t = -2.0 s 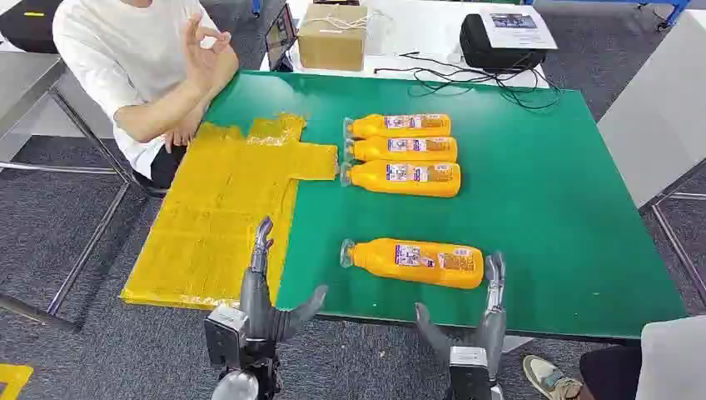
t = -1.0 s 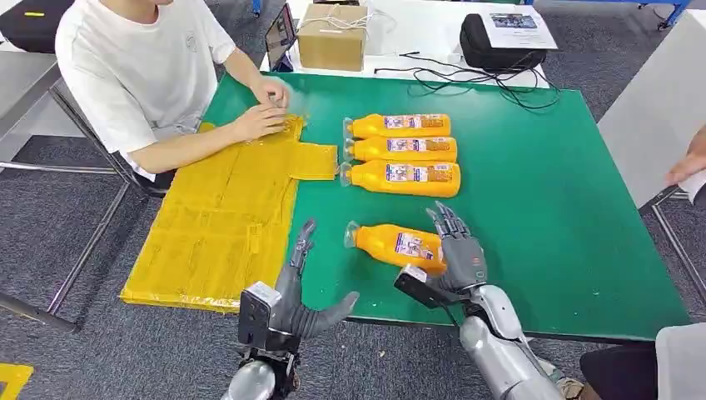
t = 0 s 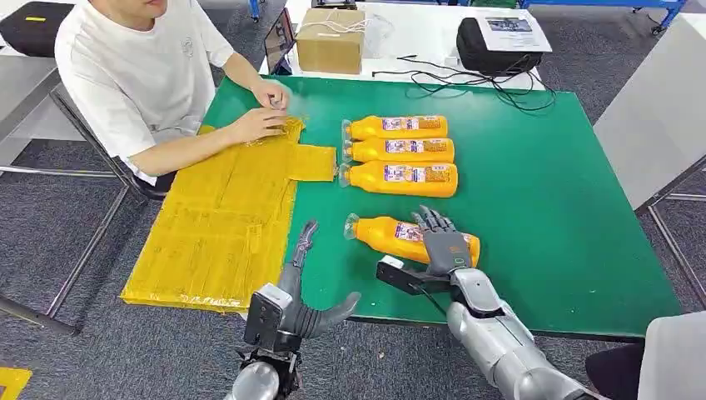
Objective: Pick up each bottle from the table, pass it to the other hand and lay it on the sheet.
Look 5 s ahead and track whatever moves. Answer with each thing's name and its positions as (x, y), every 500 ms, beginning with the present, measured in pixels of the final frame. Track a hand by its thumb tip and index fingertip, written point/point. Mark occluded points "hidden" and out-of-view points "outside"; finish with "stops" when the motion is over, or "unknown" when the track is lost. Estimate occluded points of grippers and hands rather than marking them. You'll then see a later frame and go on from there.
orange detergent bottle: (416, 241) (416, 241) (423, 237) (418, 236) (402, 238) (376, 247) (342, 260) (315, 278) (314, 310) (318, 310) (322, 302)
left robot hand: (357, 294)/(314, 222) (348, 294)/(304, 224) (343, 293)/(300, 223) (339, 291)/(296, 225) (333, 288)/(290, 231) (331, 289)/(287, 233) (332, 292)/(286, 233) (329, 293)/(284, 230) (319, 284)/(279, 217) (322, 286)/(286, 219) (324, 290)/(291, 225)
right robot hand: (406, 269)/(414, 213) (404, 265)/(414, 209) (408, 254)/(424, 214) (402, 251)/(424, 219) (388, 255)/(413, 221) (368, 270)/(390, 230) (343, 294)/(358, 242) (320, 319)/(331, 260) (306, 344)/(329, 293) (306, 341)/(333, 294) (309, 331)/(337, 287)

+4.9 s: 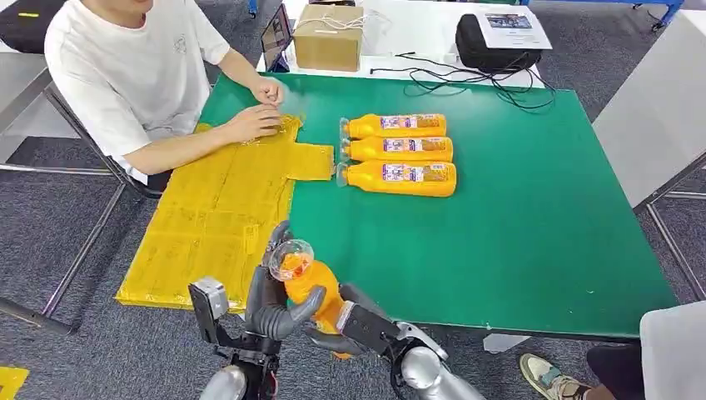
orange detergent bottle: (321, 302) (327, 305) (327, 305) (327, 301) (327, 298) (322, 293) (298, 277) (278, 263) (263, 252) (249, 241) (244, 235)
left robot hand: (322, 288)/(287, 222) (334, 299)/(306, 236) (336, 299)/(309, 239) (340, 297)/(313, 236) (340, 293)/(320, 243) (336, 286)/(319, 249) (317, 270)/(280, 240) (303, 257)/(260, 231) (296, 252)/(267, 221) (289, 246)/(274, 212) (289, 247)/(285, 211)
right robot hand: (308, 330)/(336, 286) (313, 335)/(340, 290) (314, 335)/(341, 290) (315, 331)/(342, 286) (317, 329)/(341, 284) (322, 318)/(345, 272) (345, 275)/(367, 219) (362, 248)/(382, 186) (372, 247)/(387, 183) (382, 246)/(392, 181) (385, 245)/(390, 180)
human hand on the left: (272, 109)/(282, 114) (273, 109)/(283, 114) (273, 109)/(283, 113) (273, 108)/(283, 113) (274, 108)/(284, 113) (274, 108)/(285, 114) (274, 108)/(285, 114) (278, 108)/(289, 113) (287, 106)/(301, 110) (297, 105)/(312, 108) (320, 116)/(335, 120)
human hand on the right: (267, 102)/(277, 105) (268, 103)/(277, 106) (268, 102)/(277, 105) (268, 102)/(277, 105) (269, 102)/(277, 106) (269, 102)/(278, 106) (269, 102)/(278, 106) (256, 107)/(263, 113) (222, 121)/(225, 129) (189, 134)/(188, 146) (169, 141)/(166, 156)

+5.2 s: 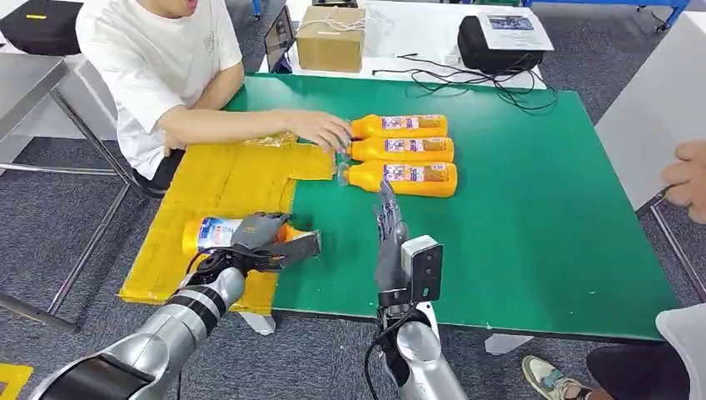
orange detergent bottle: (247, 236) (247, 236) (247, 236) (243, 228) (229, 184) (232, 146) stops
orange detergent bottle: (403, 178) (413, 187) (420, 242) (413, 268) (414, 259) (419, 241) stops
left robot hand: (293, 251)/(291, 215) (311, 263)/(306, 206) (307, 224)/(264, 158) (270, 215)/(198, 144) (292, 258)/(231, 187) (298, 258)/(242, 188) (304, 261)/(253, 193) (306, 270)/(259, 199) (304, 278)/(255, 205) (307, 282)/(260, 208) (314, 285)/(269, 208)
right robot hand: (382, 245)/(385, 181) (378, 243)/(377, 181) (375, 256)/(392, 194) (362, 281)/(405, 216) (404, 284)/(420, 224) (410, 262)/(414, 202) (406, 260)/(411, 209) (408, 263)/(414, 212) (427, 267)/(440, 214) (435, 267)/(450, 214) (435, 264)/(451, 211)
human hand on the left: (338, 128)/(352, 134) (378, 175)/(397, 172) (372, 215)/(383, 226) (317, 220)/(336, 225) (212, 172)/(222, 188) (221, 134)/(236, 147) stops
second person's hand: (689, 146)/(675, 154) outside outside outside (666, 98)/(701, 130) (670, 119)/(700, 150) outside outside outside outside outside

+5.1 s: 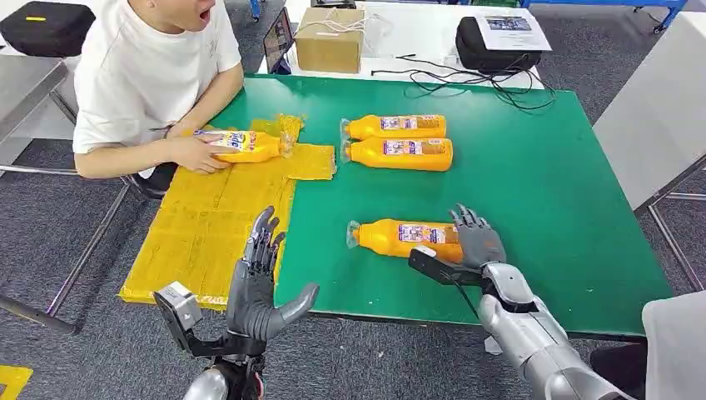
orange detergent bottle: (419, 240) (415, 242) (414, 241) (410, 238) (406, 234) (401, 231) (329, 255) (279, 263) stops
left robot hand: (316, 285)/(271, 208) (321, 287)/(279, 206) (323, 287)/(281, 207) (321, 286)/(278, 210) (319, 285)/(275, 213) (317, 284)/(271, 216) (311, 289)/(269, 224) (310, 294)/(273, 231) (300, 290)/(272, 239) (288, 286)/(272, 245) (290, 286)/(270, 245)
right robot hand: (435, 263)/(451, 210) (424, 268)/(434, 213) (422, 261)/(433, 212) (419, 264)/(433, 218) (414, 268)/(432, 226) (409, 273)/(431, 234) (343, 305)/(363, 254) (299, 319)/(314, 259) (294, 320)/(310, 260) (295, 321)/(310, 262) (306, 311)/(307, 253)
human hand on the left: (221, 136)/(236, 150) (221, 136)/(236, 150) (222, 138)/(237, 152) (219, 110)/(233, 124) (216, 76)/(228, 88) (212, 41)/(223, 51) (211, 30)/(225, 41) (222, 38)/(236, 49) (232, 51)/(243, 58) (235, 57)/(244, 64) (234, 57)/(243, 63)
human hand on the right: (170, 135)/(170, 154) (169, 135)/(170, 154) (171, 136)/(171, 154) (157, 131)/(157, 148) (139, 125)/(139, 139) (121, 119)/(121, 130) (130, 123)/(130, 135) (158, 131)/(158, 147) (172, 134)/(173, 150) stops

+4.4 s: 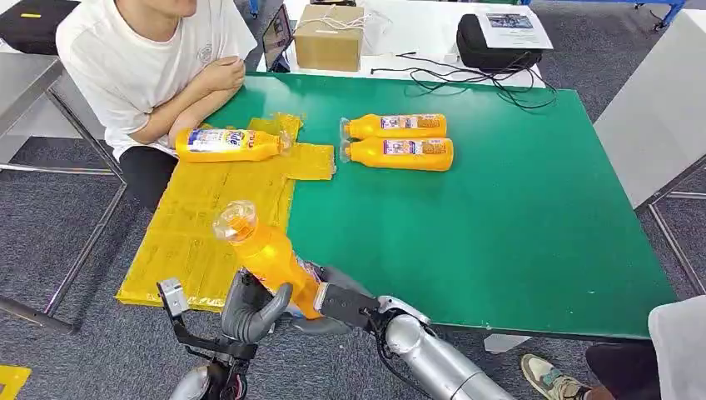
orange detergent bottle: (274, 263) (278, 264) (283, 266) (271, 257) (231, 236) (217, 237) (219, 235) (222, 233) (225, 232) (225, 221) (223, 192)
orange detergent bottle: (400, 154) (400, 154) (400, 154) (400, 154) (400, 154) (401, 156) (401, 185) (401, 264) (402, 260) (403, 259) (408, 251)
left robot hand: (288, 286)/(272, 245) (290, 286)/(270, 245) (292, 286)/(268, 245) (285, 276)/(254, 235) (250, 255)/(240, 208) (241, 252)/(240, 209) (244, 252)/(243, 198) (253, 247)/(244, 184) (268, 214)/(232, 138) (270, 217)/(222, 133) (277, 240)/(227, 149)
right robot hand: (292, 323)/(311, 264) (304, 313)/(308, 255) (315, 303)/(304, 245) (394, 286)/(397, 226) (457, 302)/(488, 226) (443, 295)/(471, 214) (439, 293)/(466, 213) (439, 291)/(466, 216) (431, 285)/(459, 221) (397, 283)/(421, 214) (402, 278)/(415, 213)
human hand on the left: (235, 57)/(244, 64) (234, 57)/(243, 64) (234, 56)/(243, 63) (228, 59)/(236, 65) (233, 73)/(241, 78) (315, 122)/(332, 124) (367, 174)/(381, 178) (375, 244)/(365, 270) (356, 228)/(354, 250) (258, 190)/(269, 197) (204, 176)/(206, 195)

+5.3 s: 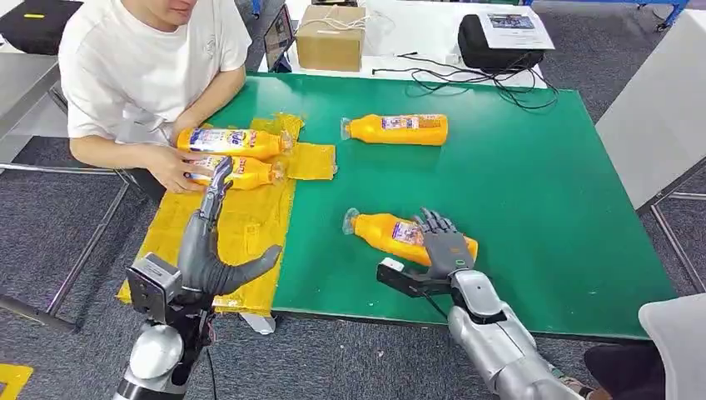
orange detergent bottle: (414, 240) (413, 241) (413, 241) (410, 236) (400, 227) (390, 227) (381, 226) (352, 234) (310, 257) (296, 272) (287, 277)
left robot hand: (278, 248)/(229, 159) (276, 260)/(228, 173) (278, 266)/(231, 178) (287, 260)/(243, 173) (300, 250)/(261, 164) (298, 254)/(259, 175) (300, 280)/(264, 203) (312, 316)/(277, 239) (323, 316)/(282, 246) (320, 305)/(288, 240) (317, 306)/(303, 238)
right robot hand: (406, 273)/(416, 217) (412, 272)/(427, 217) (425, 274)/(444, 219) (432, 270)/(450, 220) (424, 260)/(435, 221) (409, 271)/(428, 232) (389, 282)/(418, 242) (353, 297)/(386, 251) (319, 319)/(345, 263) (310, 331)/(330, 271) (303, 337)/(324, 273)
human hand on the left: (206, 157)/(213, 173) (172, 149)/(181, 160) (157, 147)/(169, 155) stops
second person's hand: outside outside outside (690, 104)/(700, 132) (677, 113)/(693, 139) outside outside outside outside outside outside

